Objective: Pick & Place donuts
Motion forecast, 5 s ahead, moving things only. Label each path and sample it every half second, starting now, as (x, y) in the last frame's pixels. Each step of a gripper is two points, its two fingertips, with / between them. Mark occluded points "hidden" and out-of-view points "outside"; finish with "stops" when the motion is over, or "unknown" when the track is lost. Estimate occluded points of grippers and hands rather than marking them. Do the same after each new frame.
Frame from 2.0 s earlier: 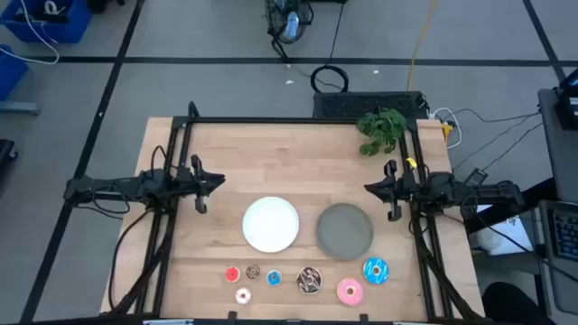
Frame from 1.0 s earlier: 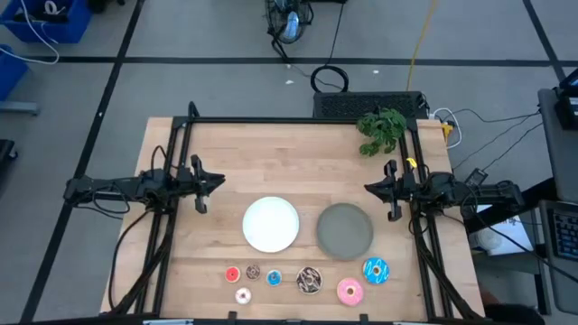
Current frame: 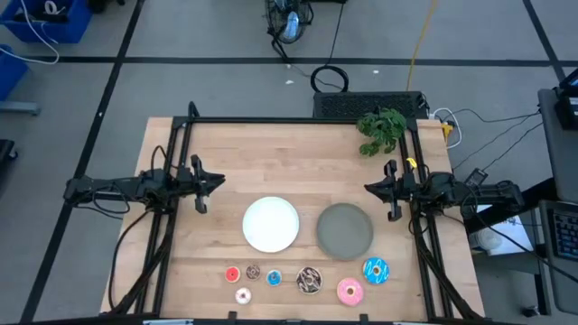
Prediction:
robot's left gripper: (226, 176)/(227, 179) (226, 176)/(227, 179) (226, 176)/(227, 179) (226, 176)/(227, 179) (226, 176)/(227, 179) (226, 176)/(227, 179) (226, 176)/(226, 179) (225, 181)/(225, 184) (232, 184)/(232, 188) (221, 214)/(221, 218) (230, 237)/(228, 251)

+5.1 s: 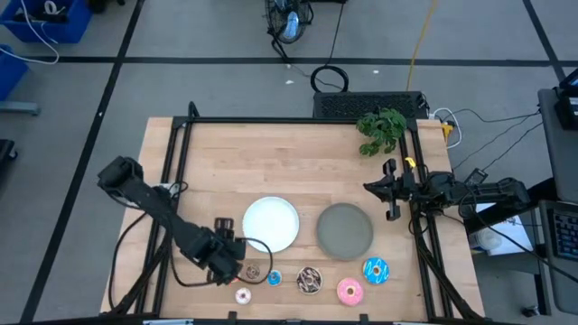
robot's left gripper: (232, 242)/(230, 259) (236, 257)/(234, 273) (235, 260)/(232, 276) (236, 259)/(233, 275) (238, 259)/(235, 275) (234, 258)/(231, 274) (232, 260)/(229, 274) (233, 268)/(232, 275) (241, 252)/(241, 252) (267, 204)/(266, 205) (266, 207)/(266, 209)

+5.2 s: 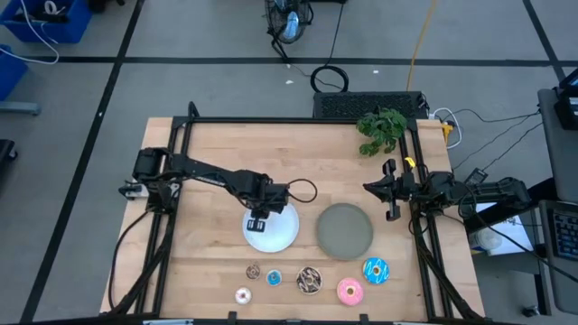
robot's left gripper: (267, 208)/(266, 213) (274, 198)/(272, 216) (275, 205)/(269, 222) (273, 215)/(272, 216) (275, 203)/(272, 221) (275, 196)/(273, 216) (273, 194)/(276, 214) (272, 199)/(274, 219) (276, 194)/(278, 214) stops
robot's right gripper: (362, 188)/(362, 188) (362, 188)/(362, 188) (362, 188)/(362, 188) (362, 188)/(362, 188) (362, 188)/(362, 188) (354, 193)/(354, 193) (324, 219)/(324, 219) (289, 222)/(289, 222) (278, 217)/(278, 217) stops

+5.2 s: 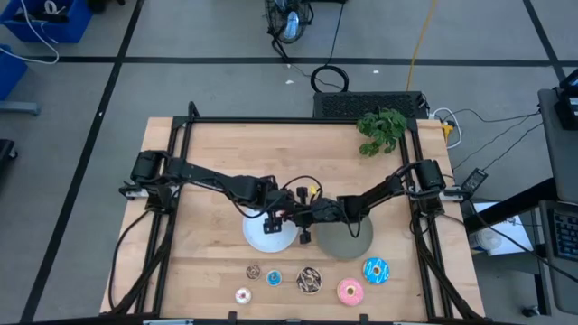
robot's left gripper: (279, 196)/(281, 216) (273, 194)/(274, 216) (249, 202)/(253, 225) (246, 220)/(247, 244) (244, 239)/(244, 263) (241, 272)/(239, 297) (240, 272)/(241, 295) (244, 279)/(246, 294) stops
robot's right gripper: (279, 214)/(279, 214) (292, 217)/(292, 217) (342, 206)/(342, 206) (359, 204)/(359, 204) (367, 207)/(367, 207) (367, 202)/(367, 202) (369, 197)/(369, 197) stops

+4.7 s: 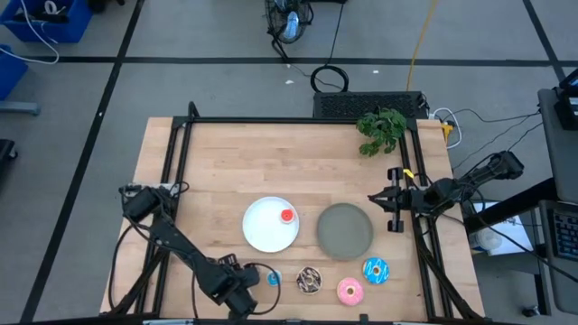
robot's left gripper: (240, 278)/(244, 295) (240, 284)/(243, 297) (242, 292)/(242, 293) (252, 239)/(252, 240) (263, 216)/(264, 219) (264, 205)/(269, 223) (259, 207)/(263, 228) (261, 238)/(261, 239) (260, 255)/(260, 265) (258, 276)/(257, 291) (257, 273)/(257, 289)

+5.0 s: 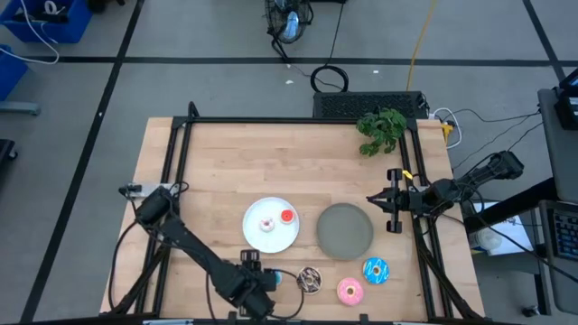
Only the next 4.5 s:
robot's left gripper: (257, 273)/(257, 289) (254, 274)/(254, 287) (253, 271)/(253, 284) (251, 274)/(251, 279) (251, 260)/(251, 261) (261, 236)/(261, 237) (254, 240)/(254, 241) (255, 240)/(255, 241) (255, 236)/(255, 244) (256, 233)/(256, 248)

